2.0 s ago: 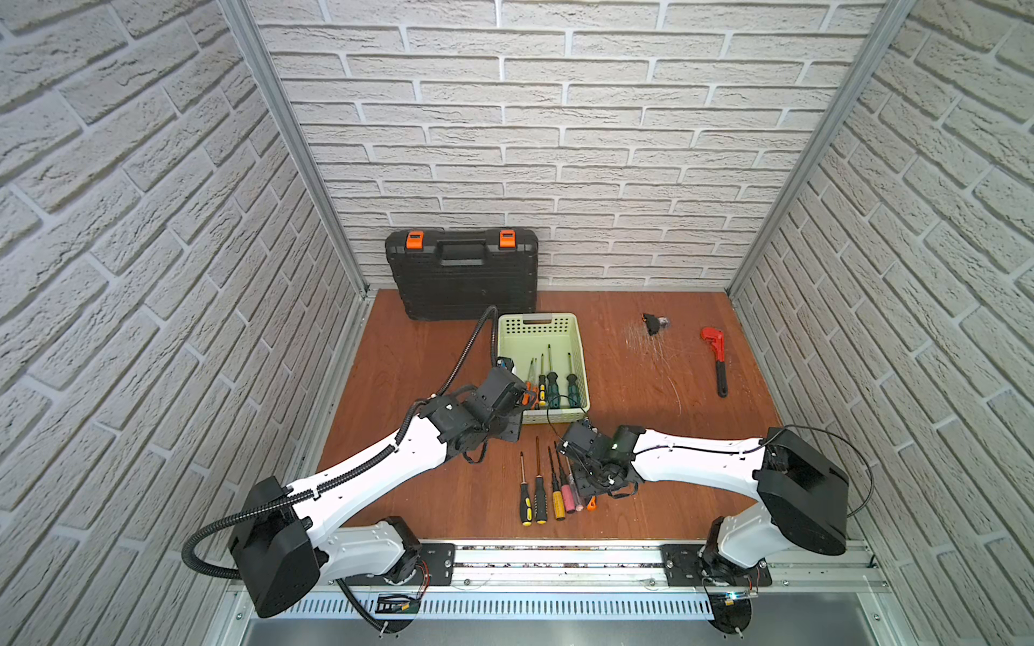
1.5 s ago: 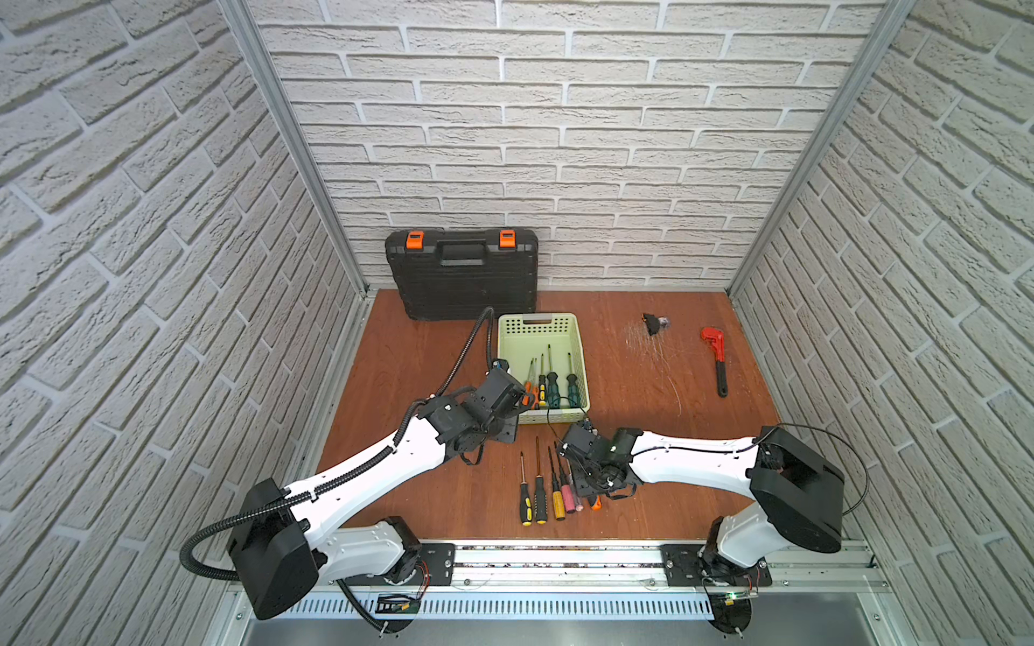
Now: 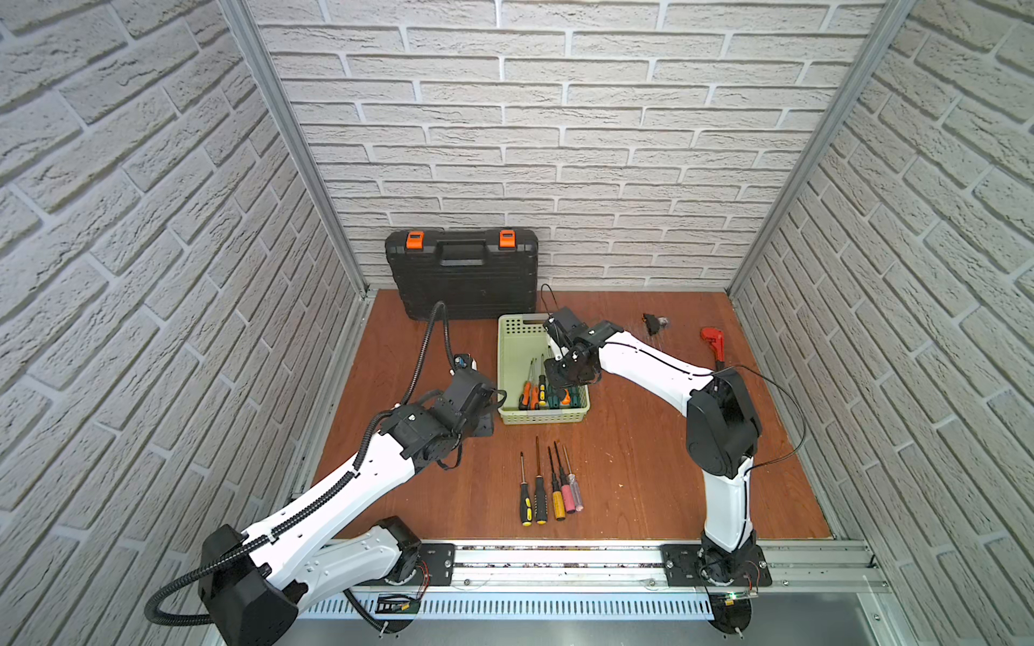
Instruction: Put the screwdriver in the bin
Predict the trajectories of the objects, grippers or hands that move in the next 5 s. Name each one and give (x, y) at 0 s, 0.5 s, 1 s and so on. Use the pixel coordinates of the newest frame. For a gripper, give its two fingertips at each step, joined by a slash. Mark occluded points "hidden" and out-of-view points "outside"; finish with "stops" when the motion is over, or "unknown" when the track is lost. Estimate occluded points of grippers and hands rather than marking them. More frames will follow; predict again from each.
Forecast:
black and yellow screwdriver: (525, 491) (525, 491) (525, 491) (525, 491) (525, 491) (525, 491) (525, 491) (525, 491) (523, 491) hidden (508, 376)
robot's left gripper: (467, 410)/(489, 409) (464, 412)/(486, 410) (463, 412)/(486, 410) (472, 419)/(494, 418) (499, 458)/(519, 460) (510, 498)/(530, 500) (512, 502)/(532, 503) (517, 504)/(532, 505) (517, 503)/(525, 503) (496, 473)/(505, 473) (509, 379)/(517, 379)

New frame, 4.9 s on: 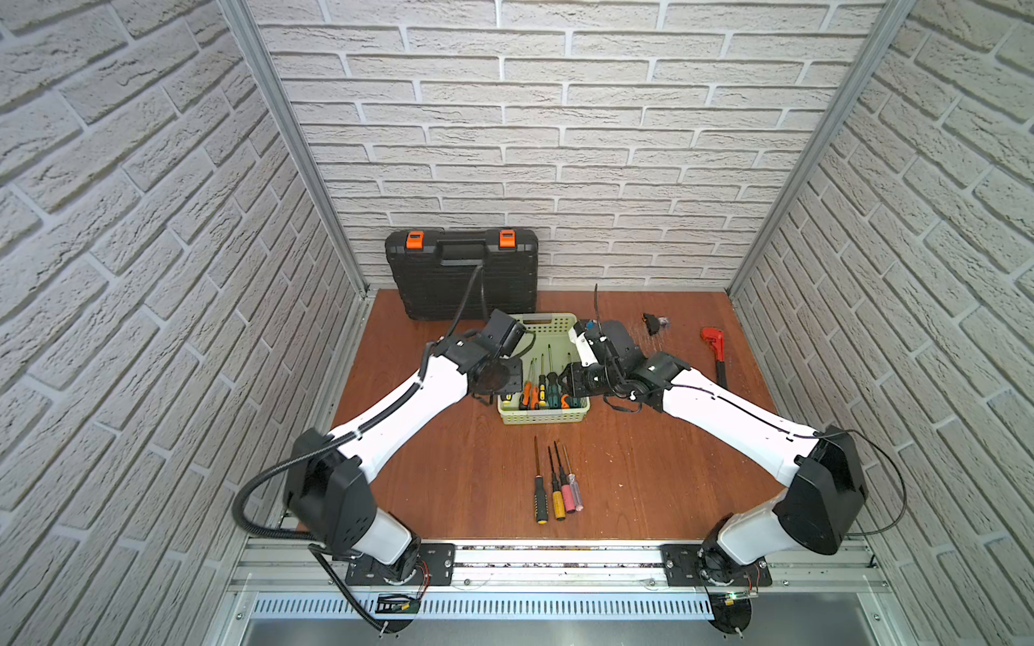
clear-handled screwdriver: (574, 483) (574, 483) (574, 483) (574, 483) (574, 483) (574, 483) (574, 483) (578, 481) (578, 481) (589, 480) (571, 438)
robot's left gripper: (505, 384)/(514, 384) (513, 379)/(520, 379) (515, 389)/(522, 390) (512, 391)/(527, 391) (510, 364)/(526, 363) (497, 418)/(515, 419) (492, 426)/(511, 426) (492, 426)/(510, 426) (486, 425)/(505, 425) (478, 417)/(497, 417) (472, 415)/(491, 414)
robot's right gripper: (559, 381)/(568, 380) (567, 383)/(576, 382) (573, 384)/(583, 383) (574, 386)/(584, 385) (574, 402)/(584, 400) (570, 470)/(582, 466) (569, 482)/(580, 479) (571, 484)/(579, 481) (572, 482)/(577, 481) (584, 483)/(589, 481) (569, 445)/(575, 443)

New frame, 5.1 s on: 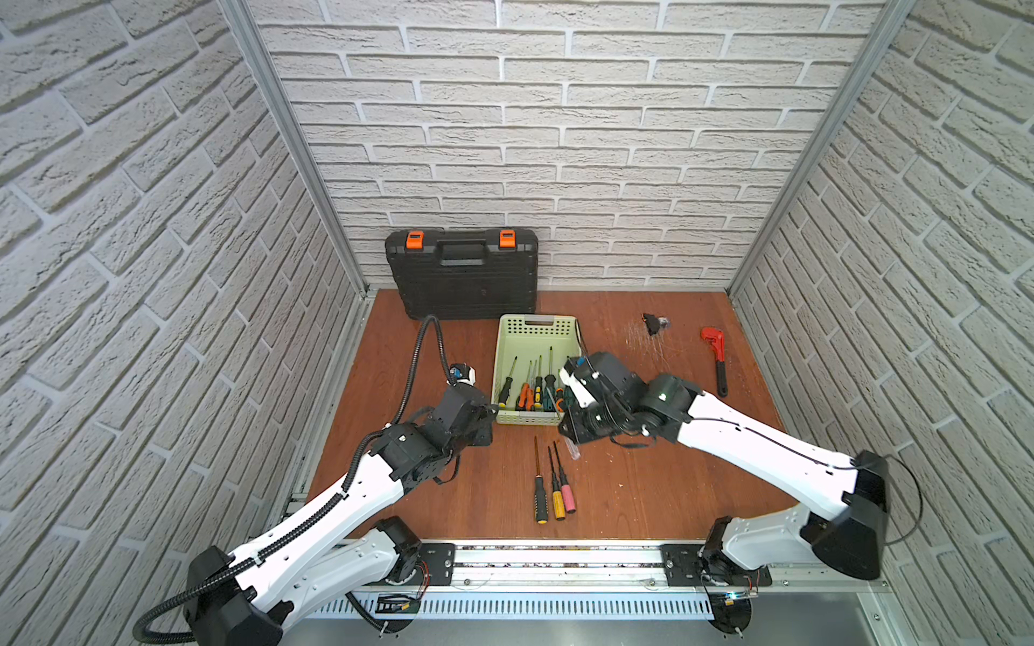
clear-handled screwdriver: (569, 433) (520, 384) stops
long black screwdriver: (540, 483) (540, 483) (540, 483) (540, 483) (540, 483) (540, 483) (540, 483) (539, 483) (537, 483) (530, 482) (509, 442)
robot's left gripper: (471, 415)/(491, 414) (456, 413)/(476, 412) (453, 413)/(473, 411) (450, 414)/(471, 412) (453, 411)/(475, 410) (474, 437)/(493, 437) (509, 489)/(529, 492) (528, 494)/(547, 497) (530, 498)/(544, 500) (521, 498)/(532, 499) (494, 462)/(505, 461)
robot's right gripper: (561, 429)/(566, 427) (515, 382)/(520, 383) (512, 384)/(517, 385) (510, 388)/(515, 389) (508, 389)/(516, 390) (508, 364)/(515, 365) (554, 411)/(563, 408) (583, 440)/(592, 438) stops

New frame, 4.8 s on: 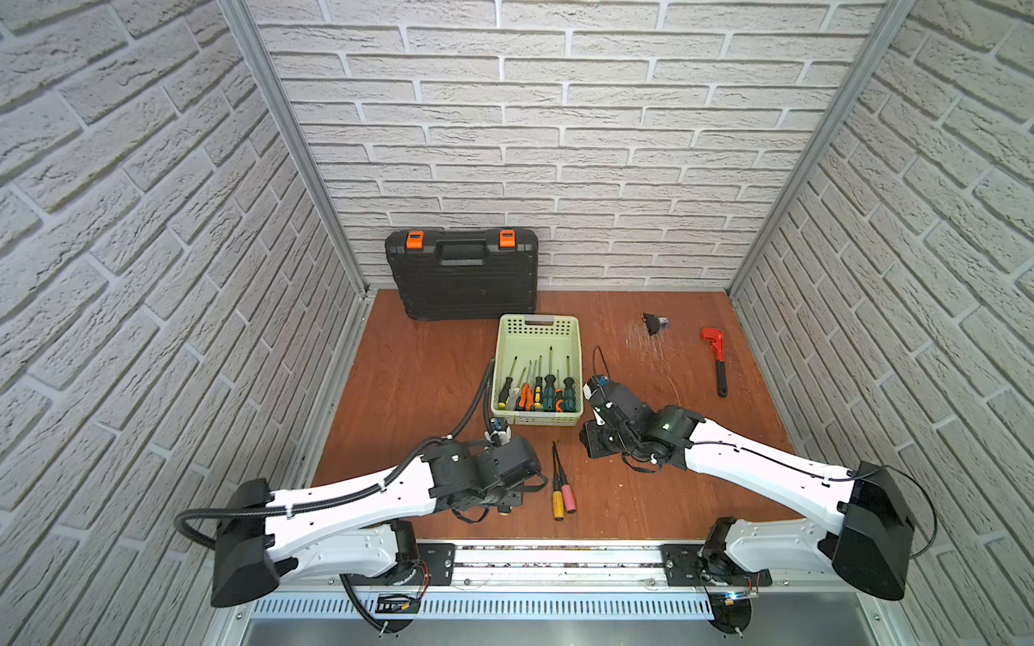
long black screwdriver: (512, 476) (504, 375) (514, 373) (515, 378) stops
robot's left gripper: (503, 486)/(514, 486) (500, 385)/(510, 384) (512, 380)/(521, 380) (514, 384)/(523, 386) (512, 392)/(520, 393) (509, 386)/(522, 387) (500, 380)/(515, 380) (486, 394)/(502, 393) stops
robot's right gripper: (580, 438)/(589, 436) (572, 443)/(581, 441) (569, 442)/(578, 440) (568, 444)/(577, 441) (567, 444)/(576, 442) (565, 448)/(574, 445) (563, 465)/(573, 461) (562, 492)/(573, 488) stops

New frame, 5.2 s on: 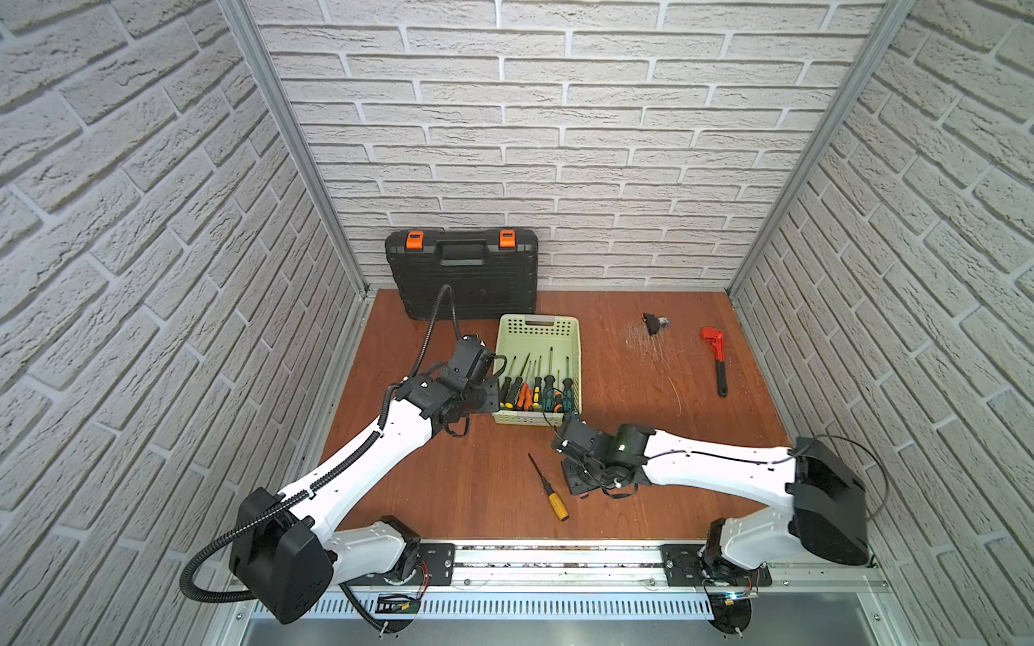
pink-handled screwdriver: (572, 467) (578, 433) (554, 378) stops
robot's left gripper: (480, 393)/(496, 393) (465, 382)/(483, 380) (458, 377)/(476, 375) (456, 388)/(474, 386) (455, 388)/(475, 385) (464, 401)/(485, 398) (501, 452)/(522, 451) (529, 488)/(553, 488) (540, 497)/(563, 496) (548, 502)/(567, 502) (548, 502)/(556, 503)
robot's right gripper: (570, 479)/(578, 476) (585, 456)/(593, 452) (548, 390)/(555, 390) (549, 390)/(556, 390) (551, 396)/(560, 397) (548, 381)/(560, 382) (559, 390)/(570, 390) (566, 386)/(578, 385) (576, 395)/(588, 393) stops

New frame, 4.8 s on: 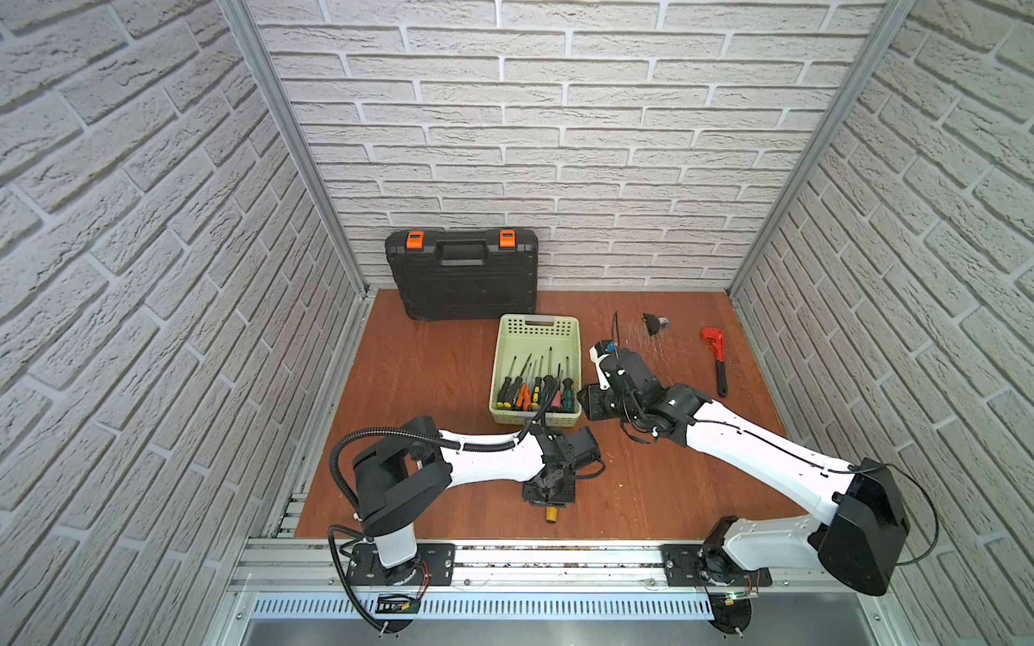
yellow-handled screwdriver: (551, 489) (538, 491) (529, 397) (523, 377) (520, 376) (523, 377) (529, 380) (534, 384) stops
robot's left gripper: (549, 503)/(557, 503) (536, 504)/(545, 506) (533, 395)/(541, 396) (516, 386)/(523, 387) (516, 386)/(523, 387) (518, 384)/(524, 385) (526, 392)/(533, 394) (524, 388)/(540, 391) (498, 372)/(524, 375) (418, 374)/(457, 370) (386, 392)/(424, 388)
robot's right gripper: (578, 396)/(590, 395) (579, 397)/(592, 396) (585, 399)/(598, 397) (592, 402)/(605, 400) (590, 405)/(603, 403) (590, 406)/(602, 404) (589, 406)/(601, 404) (589, 407)/(602, 406) (598, 402)/(617, 398) (634, 365)/(679, 357) (659, 385)/(700, 382)

